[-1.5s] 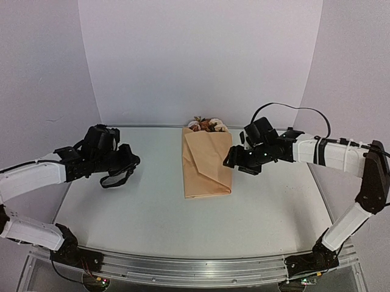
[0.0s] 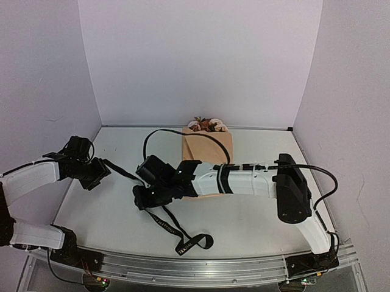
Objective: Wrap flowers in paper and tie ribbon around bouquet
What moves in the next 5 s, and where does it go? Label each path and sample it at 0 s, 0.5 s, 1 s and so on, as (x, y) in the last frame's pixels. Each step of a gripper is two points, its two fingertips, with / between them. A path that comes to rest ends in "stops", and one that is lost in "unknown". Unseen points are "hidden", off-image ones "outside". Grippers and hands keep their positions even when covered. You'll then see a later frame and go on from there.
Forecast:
black printed ribbon: (167, 225) (168, 223) (169, 221) (172, 219) (179, 218) (189, 224) (196, 207) (201, 199) (202, 200) (194, 200) (192, 200)
left gripper: (105, 161)/(105, 162) (111, 165)/(111, 166) (118, 168)/(117, 170) (126, 172)/(125, 173) (137, 173)/(136, 175) (116, 156)/(114, 157) (96, 151)/(95, 152) (86, 160)/(85, 162) (85, 173)/(83, 174) (101, 160)/(81, 176) (147, 152)/(127, 165)
right gripper: (135, 196)/(141, 209) (146, 193)/(150, 202) (156, 191)/(159, 195) (172, 187)/(174, 189) (208, 180)/(210, 181) (259, 164)/(262, 165) (302, 157)/(305, 159) (323, 157)/(326, 159) (321, 162)/(324, 164) (299, 162)/(320, 172) (261, 167)/(283, 178)

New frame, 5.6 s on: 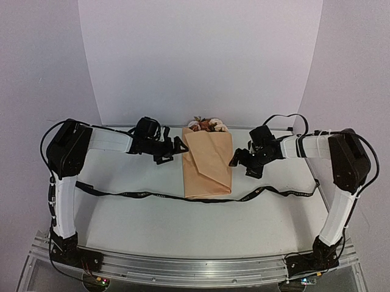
left gripper: (188, 150)/(173, 159) (194, 152)/(179, 161) (196, 155)/(182, 162) (191, 155)/(178, 165) (193, 152)/(180, 160) (192, 155)/(181, 161) (191, 156)/(182, 161) (191, 157)/(183, 161) (190, 159)/(185, 162) stops
right gripper: (230, 165)/(246, 175) (223, 164)/(238, 174) (213, 165)/(230, 173) (210, 166)/(229, 174) (211, 166)/(229, 174) (216, 162)/(234, 171) (219, 160)/(231, 167) (221, 158)/(231, 166) (221, 156)/(234, 165) (222, 154)/(236, 164) (222, 161)/(232, 167)

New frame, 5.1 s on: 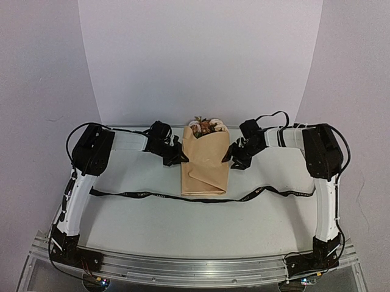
paper-wrapped flower bouquet: (205, 158) (204, 158) (202, 161) (199, 164) (199, 165) (197, 166) (195, 167) (193, 179) (192, 189) (193, 192) (193, 193)
left gripper: (189, 161)/(186, 162) (188, 161)/(185, 162) (185, 165)/(183, 166) (182, 167)/(180, 168) (182, 167)/(180, 169) (180, 168)/(178, 169) (178, 169)/(177, 171) (176, 182)/(174, 184) (174, 192)/(172, 193) (171, 194)/(168, 197) (144, 191)/(134, 202)
right gripper: (222, 162)/(231, 168) (223, 162)/(227, 165) (221, 161)/(228, 167) (217, 163)/(226, 170) (215, 168)/(223, 174) (214, 168)/(220, 172) (214, 168)/(217, 169) (214, 181)/(216, 182) (214, 193)/(217, 195) (218, 194)/(222, 197) (236, 192)/(252, 202)

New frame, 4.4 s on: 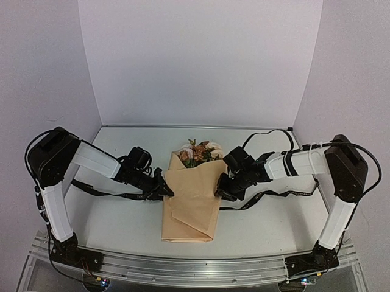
black printed ribbon: (192, 206) (192, 206) (192, 206) (192, 206) (192, 206) (192, 206) (192, 206) (192, 206) (194, 205) (208, 200) (216, 193)
left gripper: (174, 195)/(172, 196) (148, 191)/(139, 202) (121, 187)/(105, 208) (114, 188)/(97, 210) (112, 181)/(95, 202) (110, 180)/(95, 199) (108, 182)/(96, 198) (107, 184)/(96, 197) (107, 182)/(105, 185) (144, 152)/(142, 155) (227, 182)/(225, 185)
right gripper: (215, 195)/(218, 196) (233, 192)/(248, 201) (251, 189)/(279, 206) (267, 194)/(295, 216) (271, 195)/(296, 219) (272, 192)/(293, 215) (273, 189)/(290, 209) (273, 186)/(286, 203) (272, 186)/(285, 199) (262, 167)/(266, 171) (239, 157)/(241, 160)

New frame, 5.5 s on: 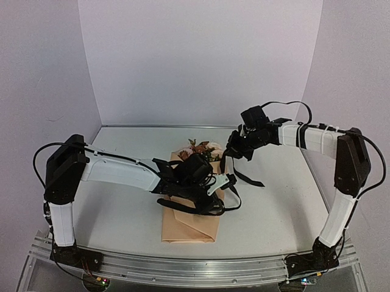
black printed ribbon: (206, 203) (205, 201) (203, 199) (202, 198) (207, 200) (207, 200) (207, 200) (211, 198) (213, 205) (216, 208) (219, 211)
left gripper: (223, 209)/(221, 211) (209, 191)/(206, 196) (195, 173)/(191, 181) (180, 158)/(175, 169) (160, 180)/(150, 187) (164, 189)/(157, 196) (164, 191)/(163, 193) (183, 155)/(182, 156) (237, 185)/(236, 188) (226, 191)/(224, 194) (178, 184)/(176, 187)
right gripper: (224, 153)/(227, 155) (212, 159)/(214, 161) (199, 164)/(202, 166) (189, 169)/(191, 171) (205, 164)/(207, 166) (205, 163)/(208, 165) (206, 163)/(208, 165) (216, 158)/(219, 159) (216, 153)/(219, 155) (214, 153)/(217, 155) (209, 158)/(211, 160)

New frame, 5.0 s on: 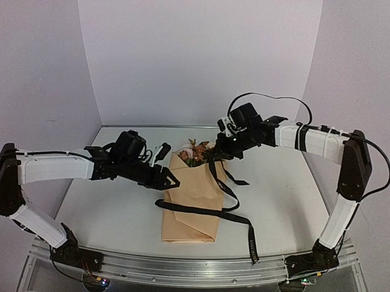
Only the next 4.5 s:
black printed ribbon: (219, 210) (212, 212) (211, 213) (210, 213) (212, 210) (216, 203) (217, 207) (214, 194) (208, 201) (203, 209)
left gripper: (180, 184)/(178, 186) (162, 190)/(161, 193) (162, 193)/(160, 195) (161, 195)/(159, 198) (161, 196)/(159, 199) (161, 198)/(159, 200) (160, 191)/(158, 193) (162, 189)/(161, 192) (156, 184)/(155, 187) (151, 179)/(149, 182)
right gripper: (211, 155)/(213, 157) (196, 182)/(201, 186) (209, 179)/(217, 185) (222, 176)/(231, 182) (227, 156)/(229, 158) (227, 115)/(229, 118) (206, 135)/(207, 138) (212, 92)/(214, 95) (181, 126)/(183, 129) (155, 165)/(158, 169)

